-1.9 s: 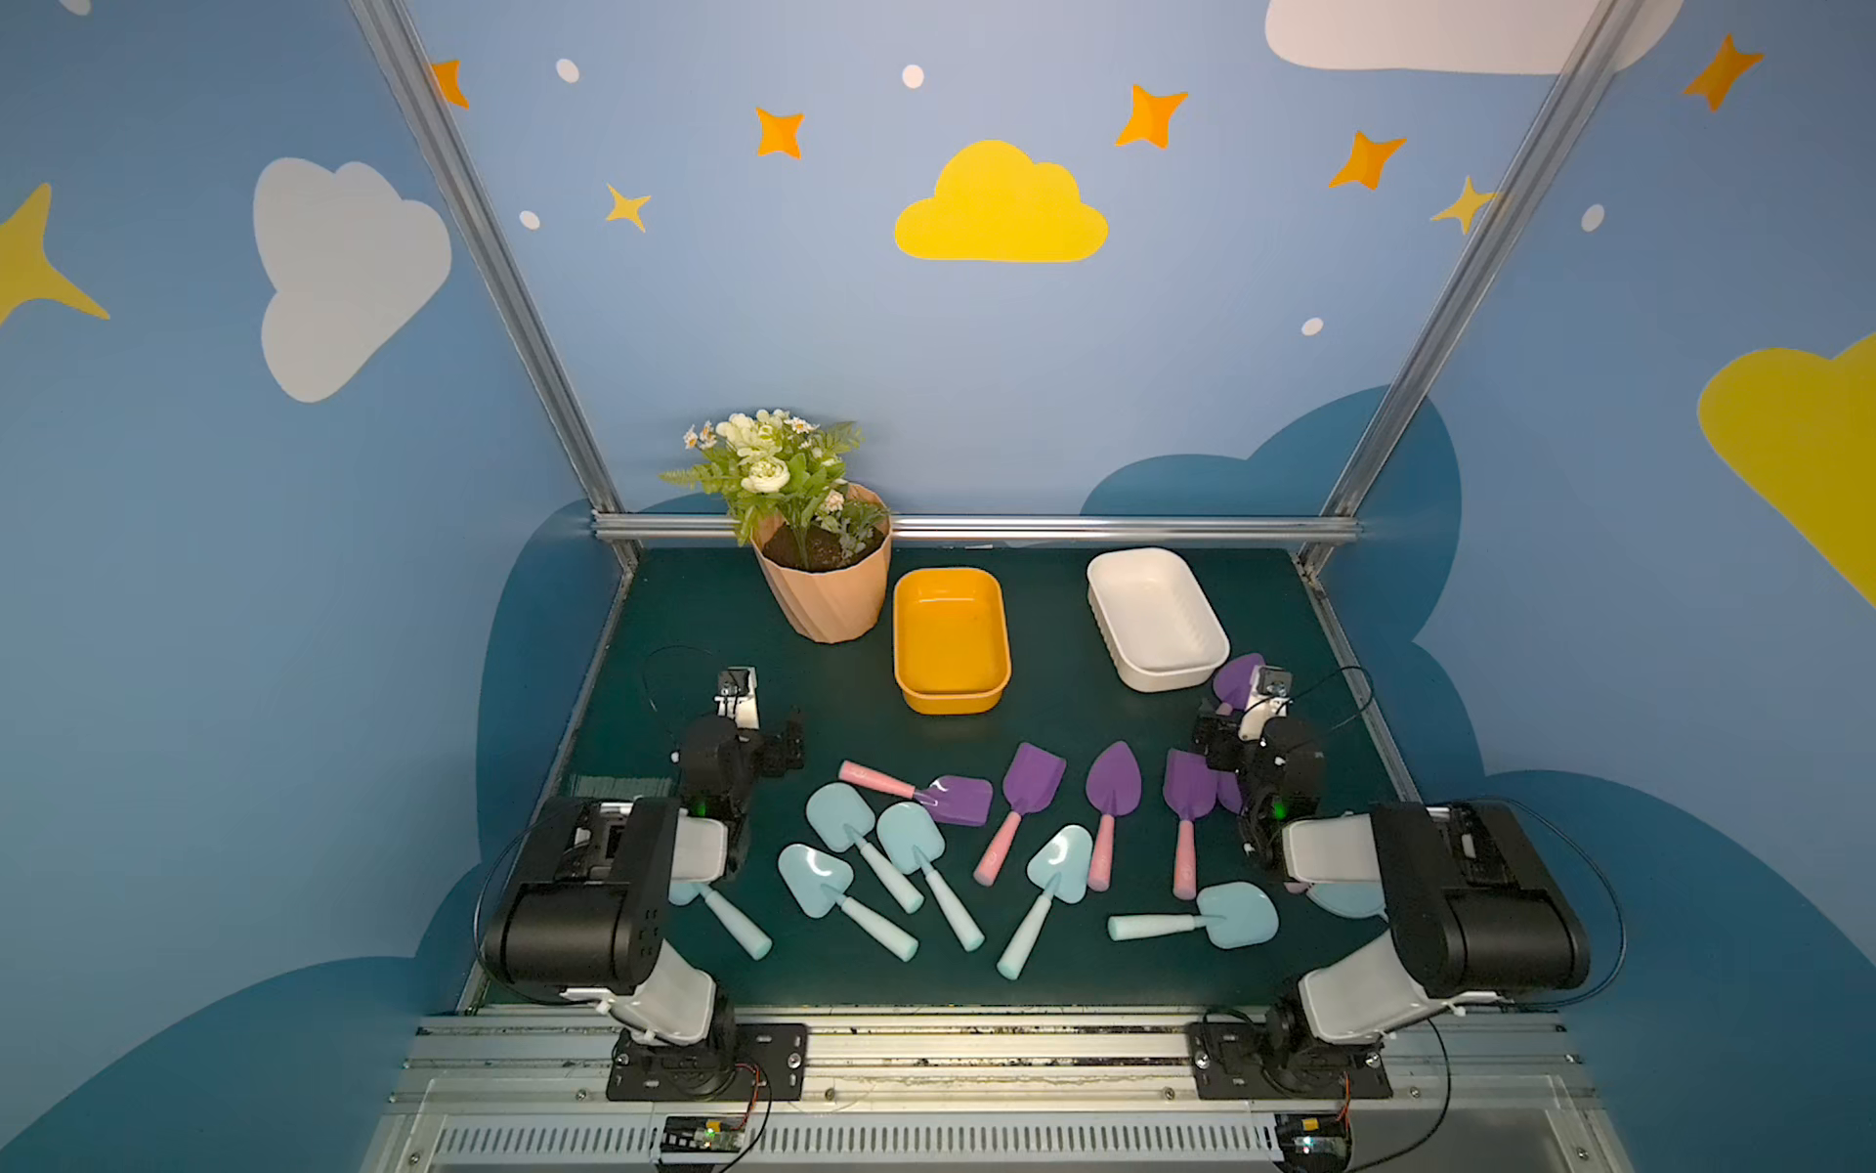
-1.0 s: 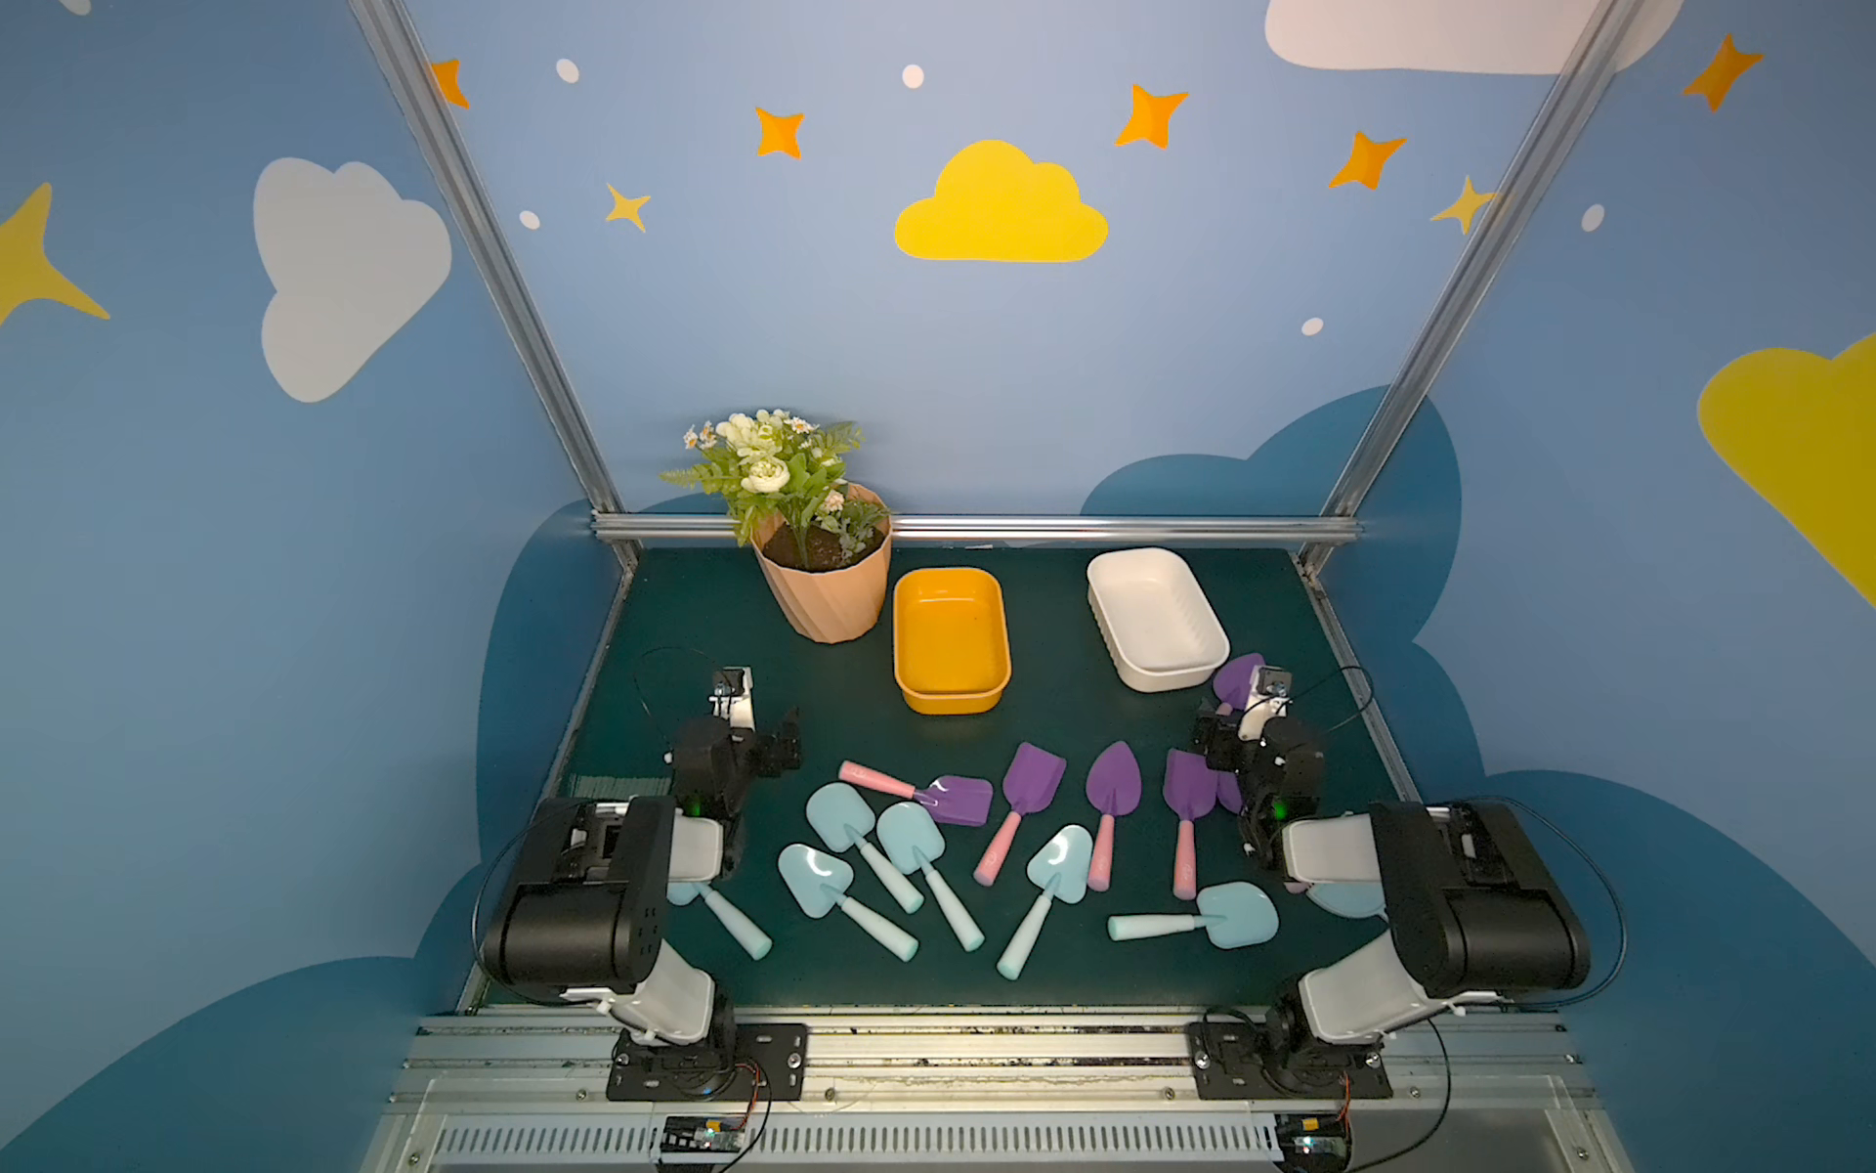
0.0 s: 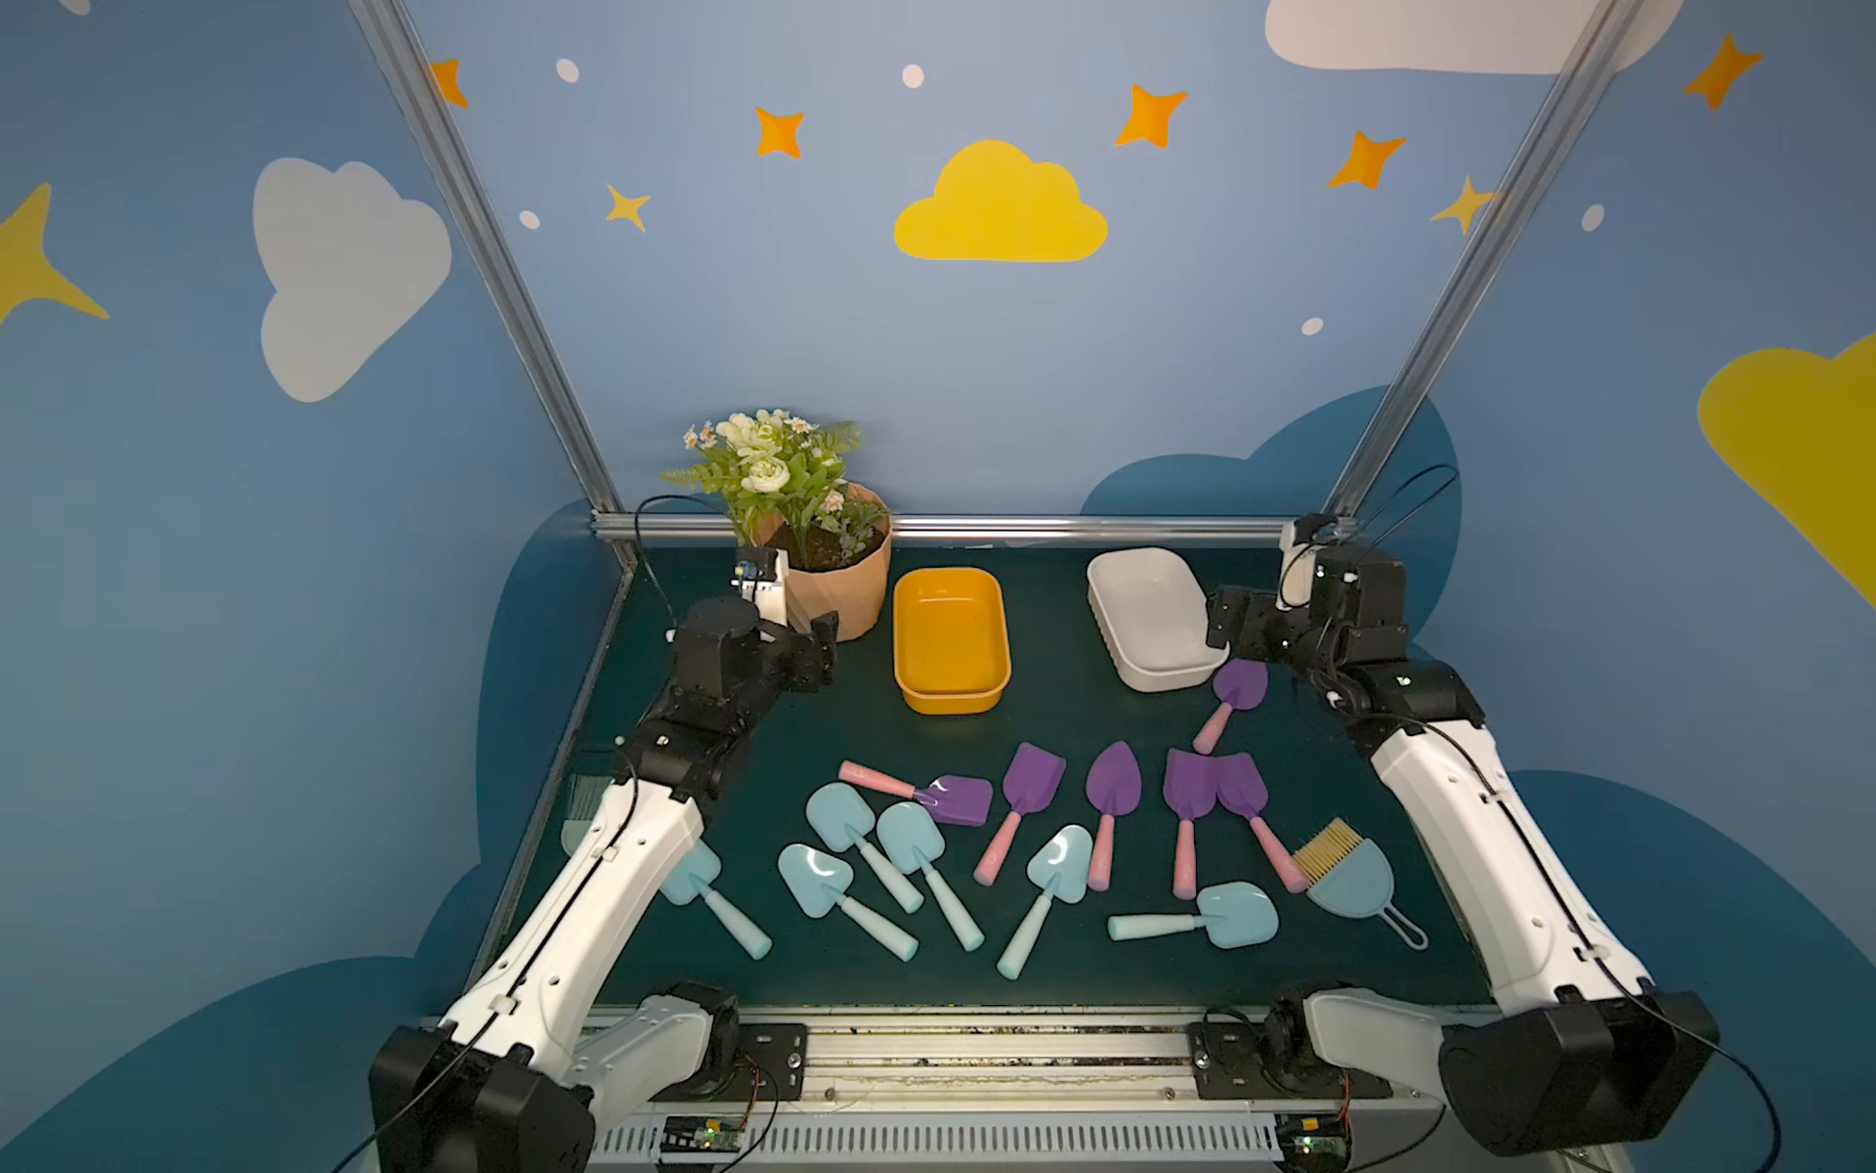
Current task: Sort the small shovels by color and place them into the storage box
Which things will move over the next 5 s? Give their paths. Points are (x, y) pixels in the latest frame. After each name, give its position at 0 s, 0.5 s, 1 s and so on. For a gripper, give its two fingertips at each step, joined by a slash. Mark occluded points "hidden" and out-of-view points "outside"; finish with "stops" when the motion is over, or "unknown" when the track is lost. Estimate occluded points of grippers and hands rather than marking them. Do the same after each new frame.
yellow storage box: (950, 639) (950, 639) (950, 639) (950, 639) (957, 674) (940, 689) (923, 694) stops
robot's left gripper: (781, 611)/(834, 614) (868, 626)/(912, 625) (889, 653)/(928, 652) (897, 679)/(912, 680) (896, 711)/(896, 711) (868, 727)/(868, 727) (848, 730)/(848, 730) (832, 713)/(858, 714) (815, 671)/(856, 669) (800, 698)/(839, 694) (796, 697)/(835, 693)
robot's right gripper: (1215, 597)/(1293, 606) (1208, 622)/(1280, 635) (1197, 624)/(1265, 639) (1193, 627)/(1258, 643) (1191, 643)/(1256, 658) (1193, 642)/(1257, 658) (1193, 642)/(1257, 658) (1187, 643)/(1251, 660) (1157, 588)/(1216, 605) (1109, 625)/(1160, 635) (1097, 652)/(1132, 655)

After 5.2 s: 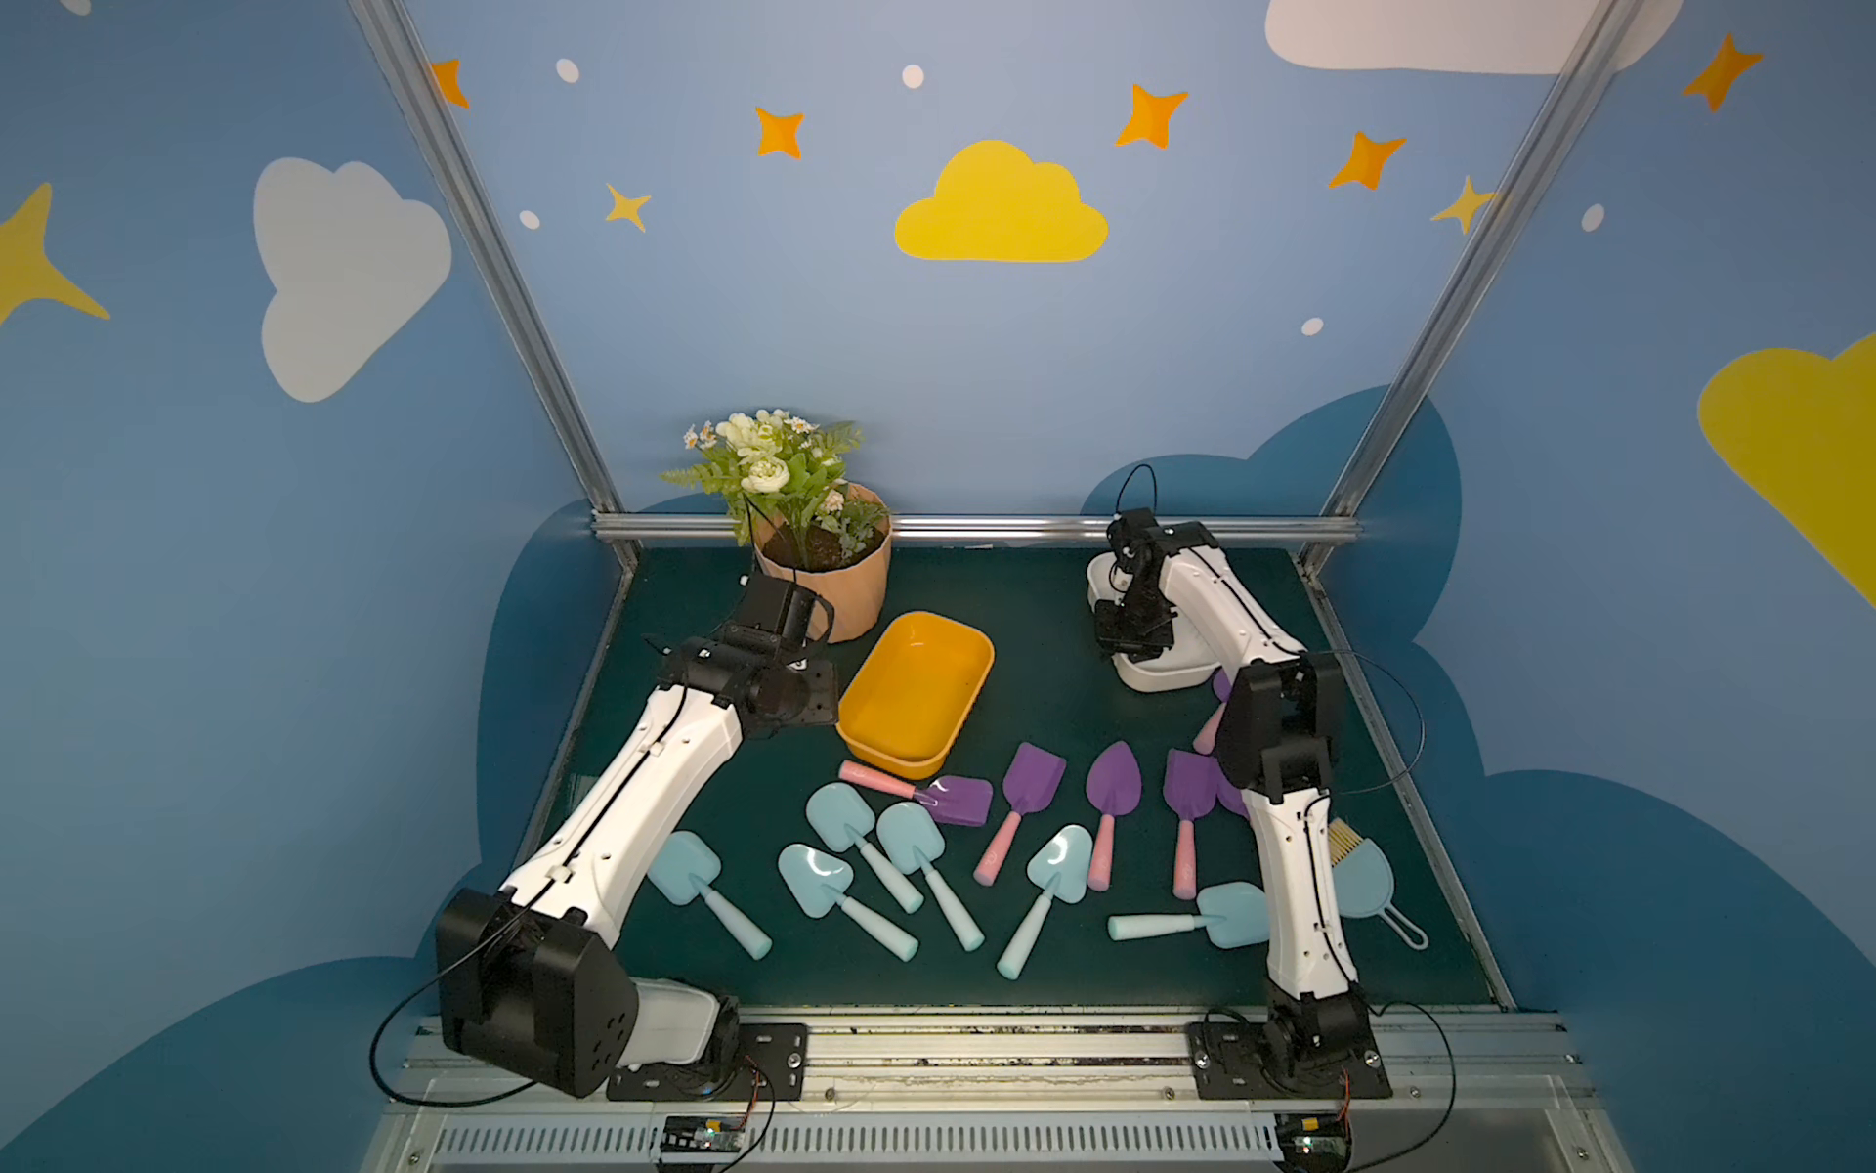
white storage box: (1155, 619) (1161, 636) (1140, 644) (1100, 649) (1084, 651) stops
robot's left gripper: (794, 700)/(832, 696) (786, 708)/(825, 704) (782, 711)/(821, 707) (779, 711)/(819, 707) (779, 715)/(818, 711) (783, 710)/(817, 706) (824, 693)/(865, 693) (844, 673)/(883, 680) (857, 694)/(867, 696) (871, 698)/(871, 698) (889, 708)/(889, 708)
robot's right gripper: (1103, 657)/(1128, 659) (1105, 662)/(1107, 662) (1075, 669)/(1077, 669) (1036, 670)/(1038, 671) (1020, 679)/(1025, 679) (1006, 652)/(1044, 653) (1074, 662)/(1119, 664) (1092, 676)/(1138, 677) (1110, 678)/(1156, 679) stops

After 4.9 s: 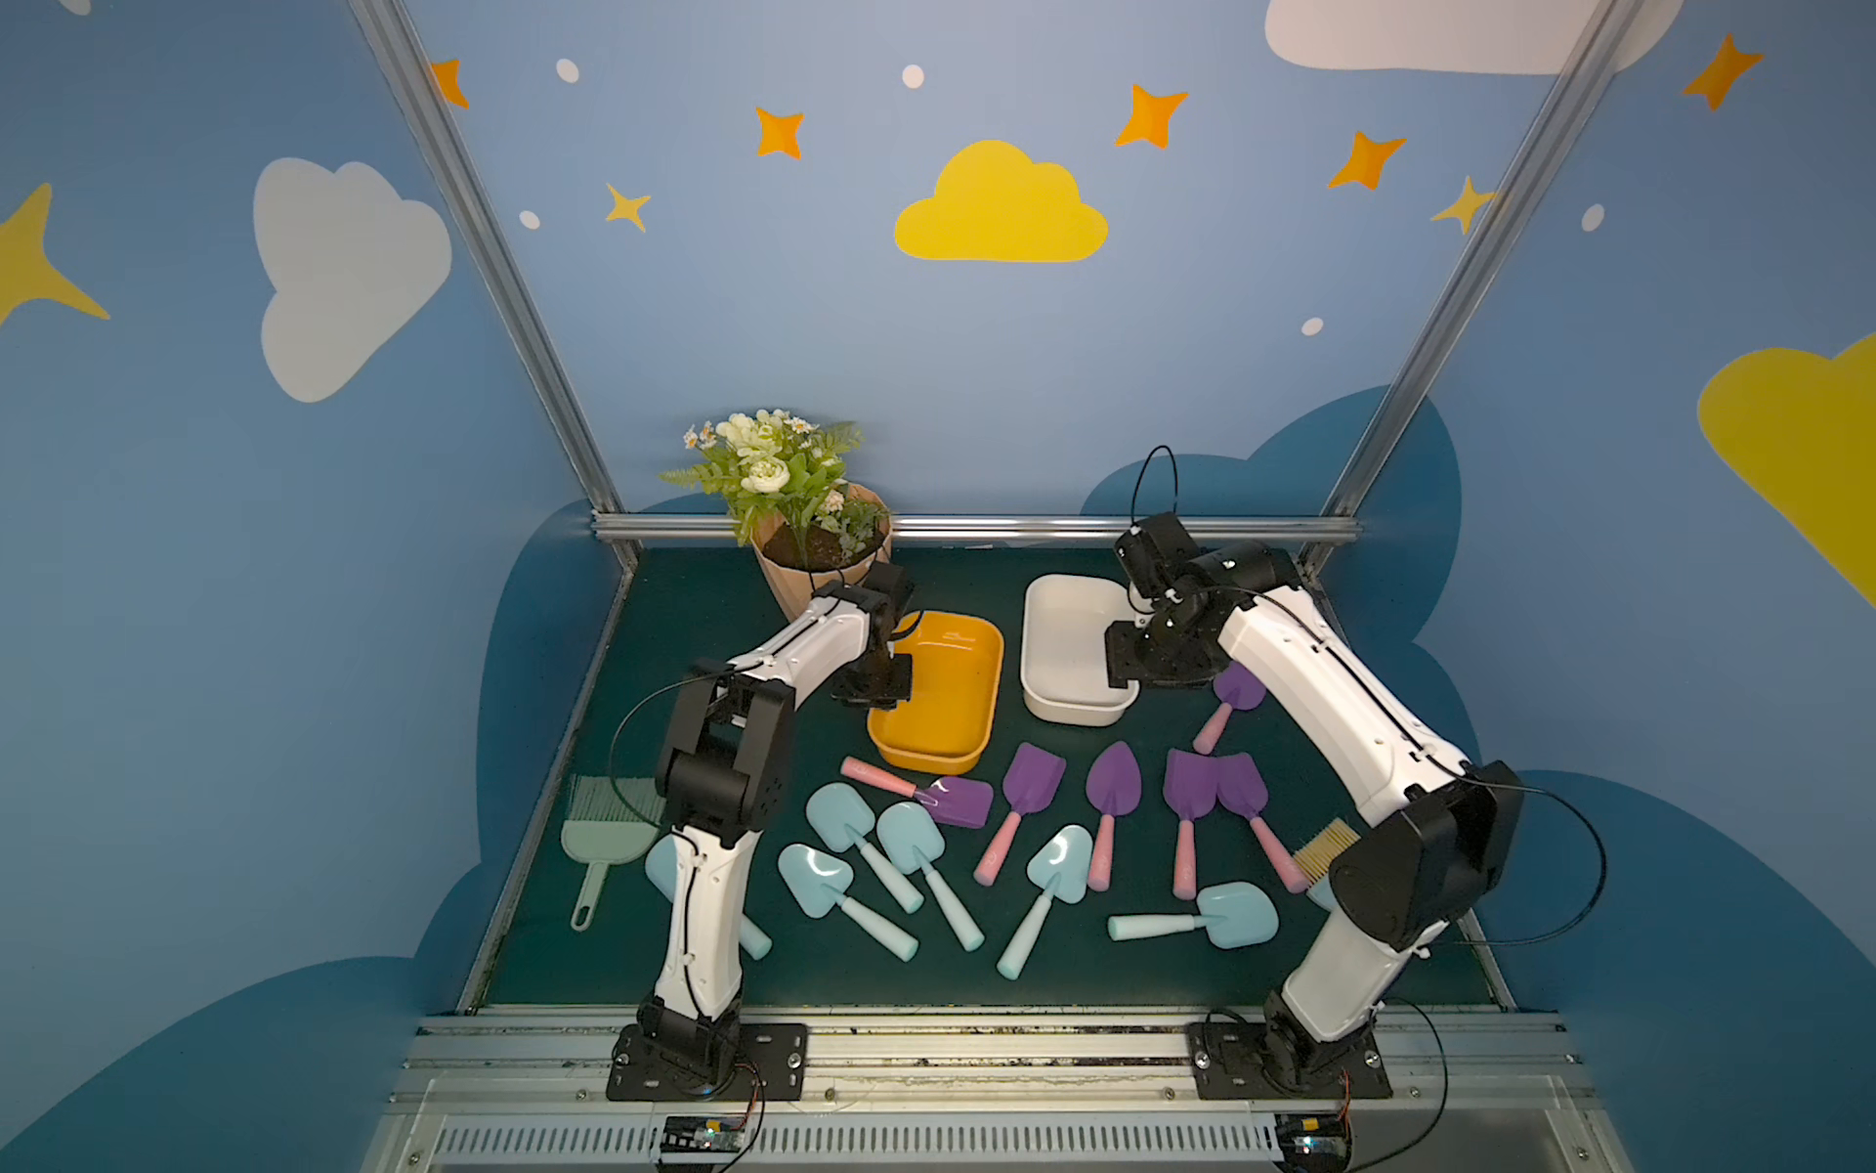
purple shovel with pink handle: (1187, 809) (1187, 809) (1187, 809) (1187, 809) (1187, 809) (1187, 809) (1187, 809) (1187, 809) (1183, 809) (1174, 809) (1177, 762)
robot's left gripper: (885, 706)/(885, 706) (886, 706)/(903, 705) (863, 645)/(903, 644) (792, 691)/(839, 688) (794, 780)/(835, 775) (805, 795)/(846, 789) stops
robot's right gripper: (1114, 679)/(1160, 680) (1115, 678)/(1161, 679) (1110, 666)/(1162, 668) (1159, 725)/(1217, 736) (1176, 830)/(1233, 843) (1168, 844)/(1218, 855) (1160, 851)/(1204, 861) (1161, 860)/(1193, 868) (1166, 862)/(1184, 866) (1166, 865)/(1182, 868) (1171, 831)/(1187, 834)

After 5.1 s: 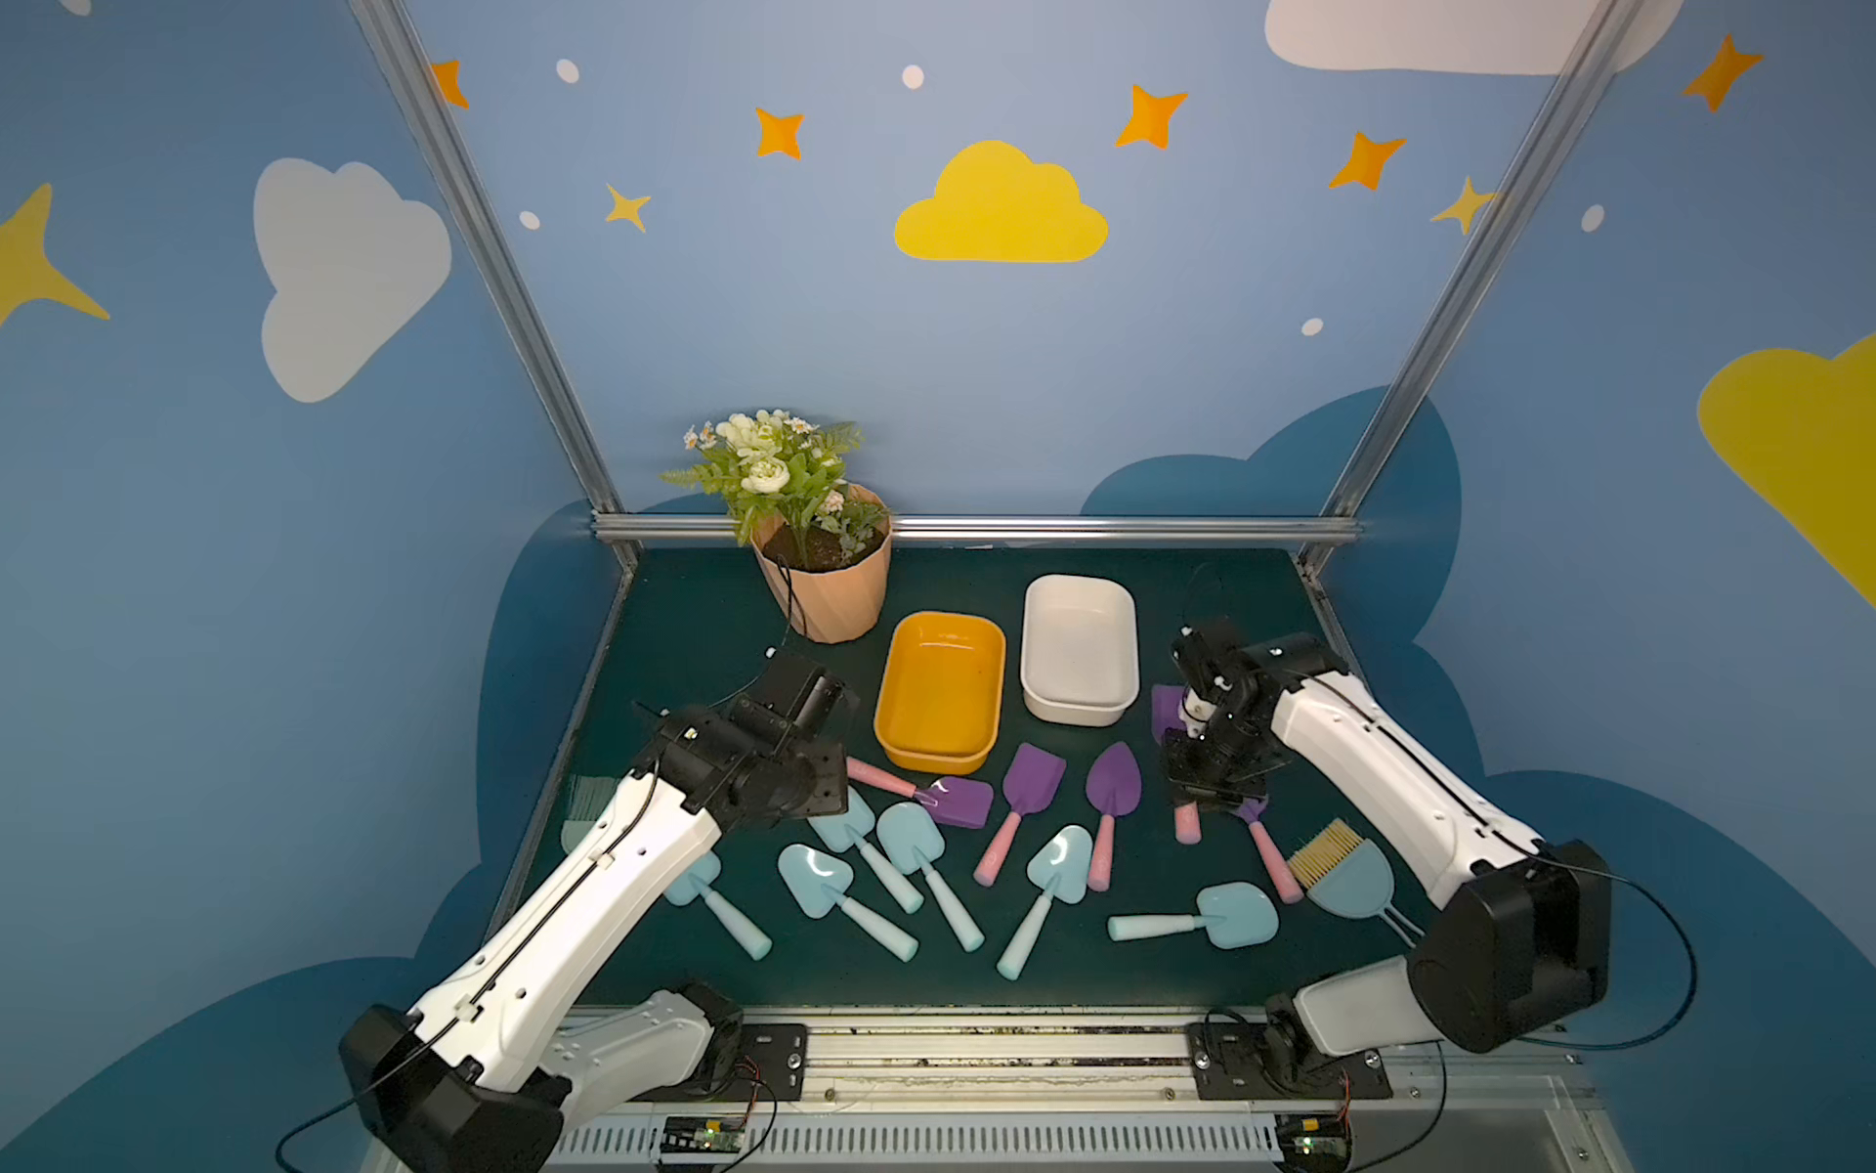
purple shovel with pink handle: (1178, 751) (1143, 630) (1109, 611) (1099, 621) (1097, 635) stops
robot's left gripper: (802, 790)/(844, 785) (822, 763)/(863, 759) (829, 757)/(870, 753) (828, 769)/(870, 766) (827, 769)/(870, 766) (828, 771)/(872, 769) (830, 770)/(874, 768) (830, 771)/(875, 769) (827, 783)/(873, 781) (843, 824)/(891, 826) (847, 887)/(897, 880)
robot's right gripper: (1172, 806)/(1189, 810) (1135, 683)/(1151, 686) (1099, 648)/(1113, 651) (1088, 662)/(1101, 664) (1087, 675)/(1100, 678) (1088, 681)/(1101, 683) (1088, 684)/(1101, 688) (1081, 680)/(1108, 687) (1094, 616)/(1130, 623) (1107, 743)/(1150, 746) (1137, 802)/(1183, 805)

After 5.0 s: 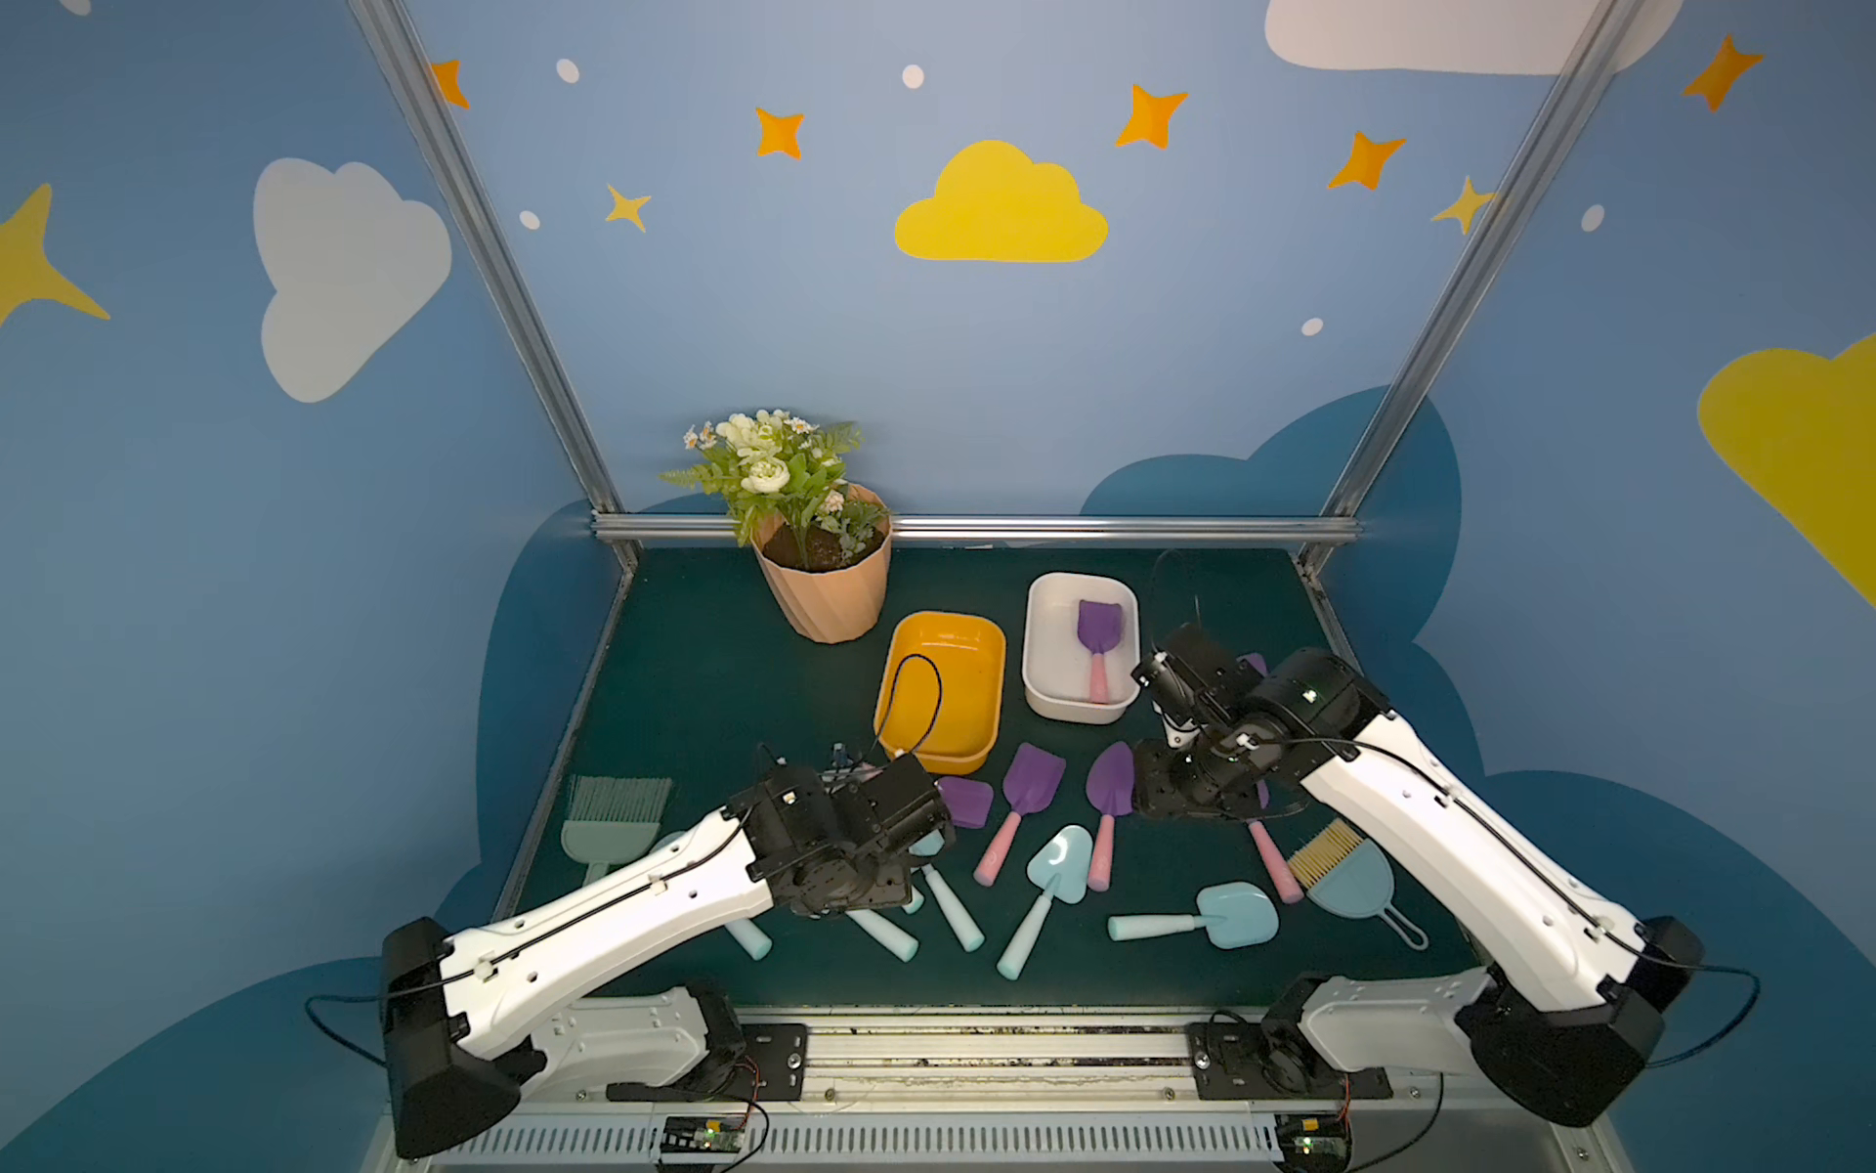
light blue shovel: (838, 894) (838, 894) (838, 894) (838, 894) (838, 894) (838, 894) (838, 896) (838, 900) (837, 903) (839, 885) (856, 796)
robot's left gripper: (847, 887)/(897, 880) (844, 920)/(890, 900) (859, 957)/(899, 928) (868, 954)/(903, 921) (869, 958)/(902, 927) (871, 961)/(903, 933) (877, 965)/(905, 941) (881, 969)/(901, 953) (885, 970)/(894, 963) (885, 969)/(889, 965) (881, 955)/(885, 952)

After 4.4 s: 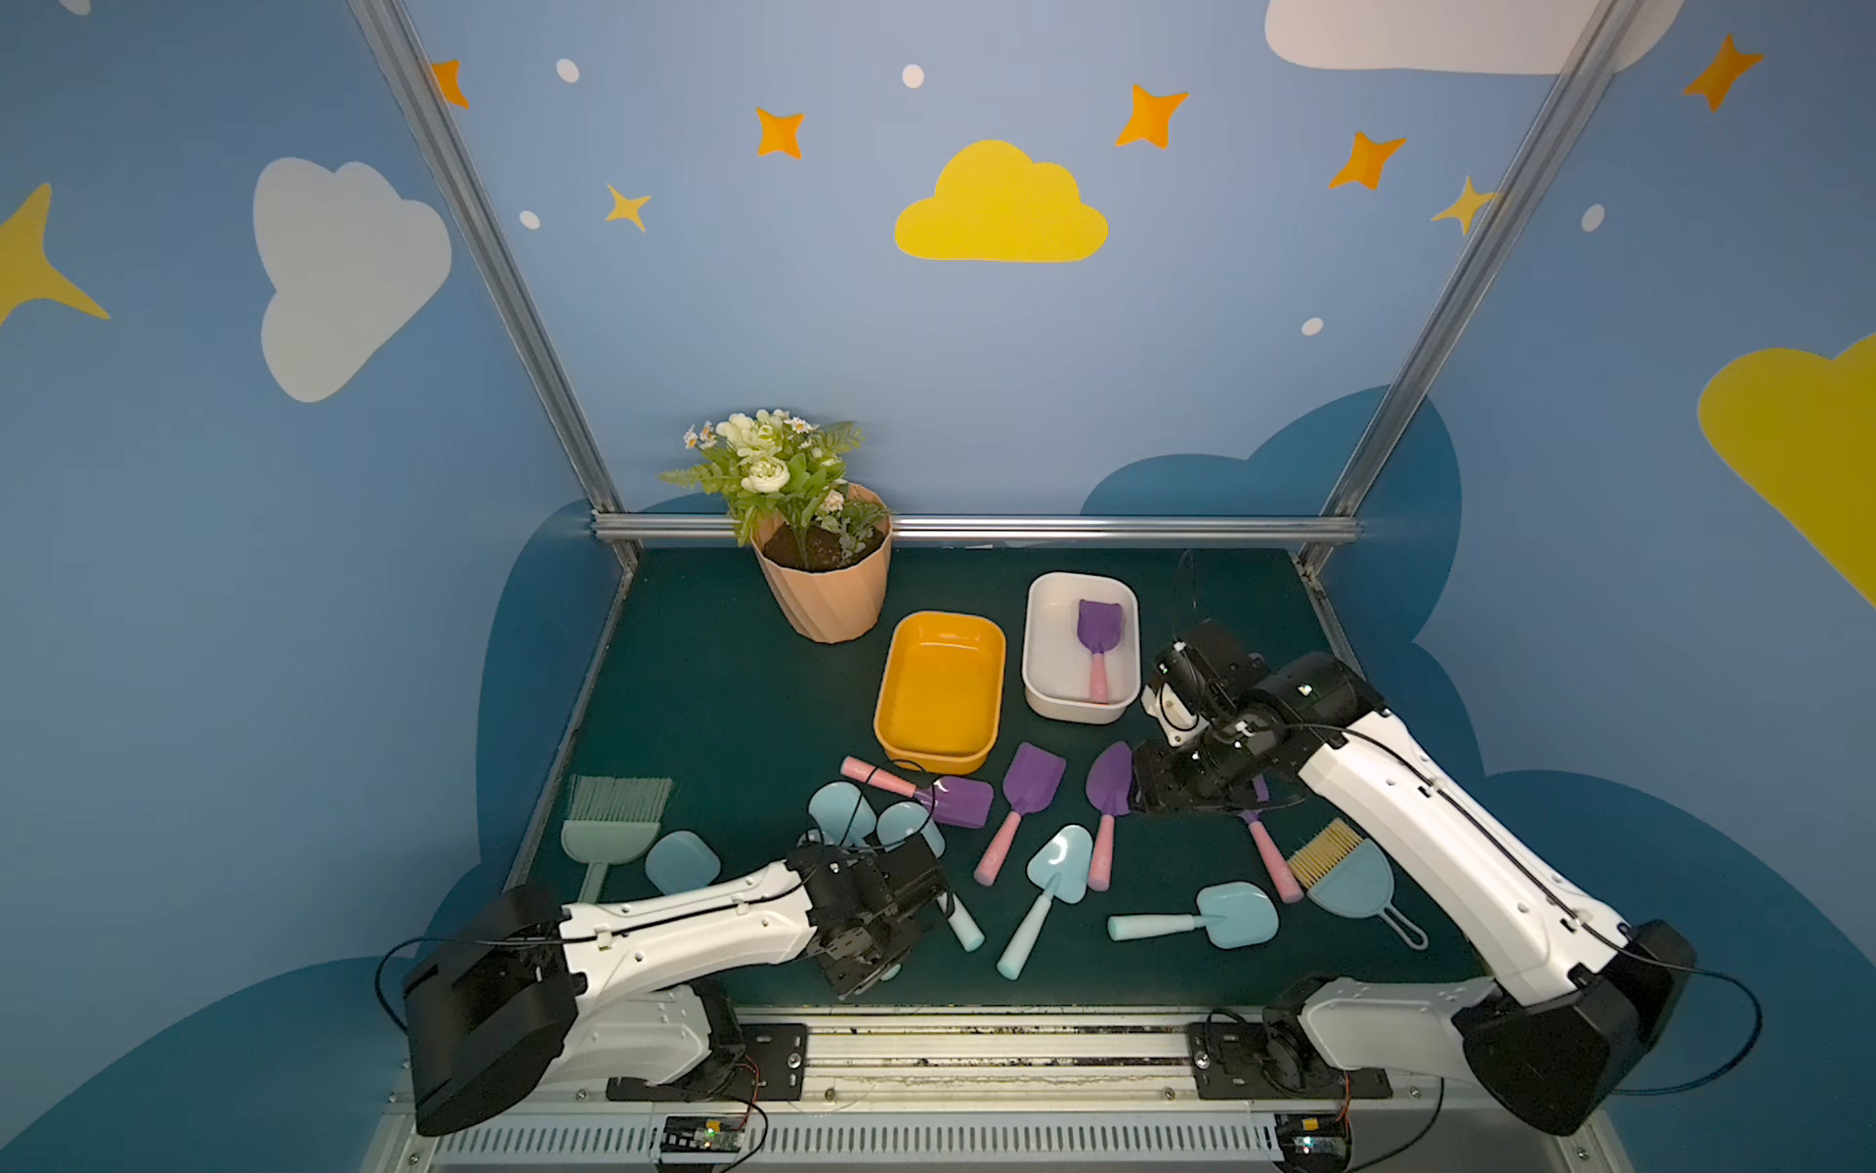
light blue shovel: (835, 903) (853, 814) (870, 725) hidden (951, 647) (943, 662) (939, 667) (936, 672) (935, 677) (931, 680) (922, 685)
robot's left gripper: (886, 968)/(891, 964) (876, 966)/(880, 962) (897, 853)/(901, 850) (938, 703)/(942, 703) (933, 707)/(937, 708) (923, 714)/(927, 714) (919, 715)/(922, 716) (914, 719)/(917, 720) (912, 724)/(916, 725) stops

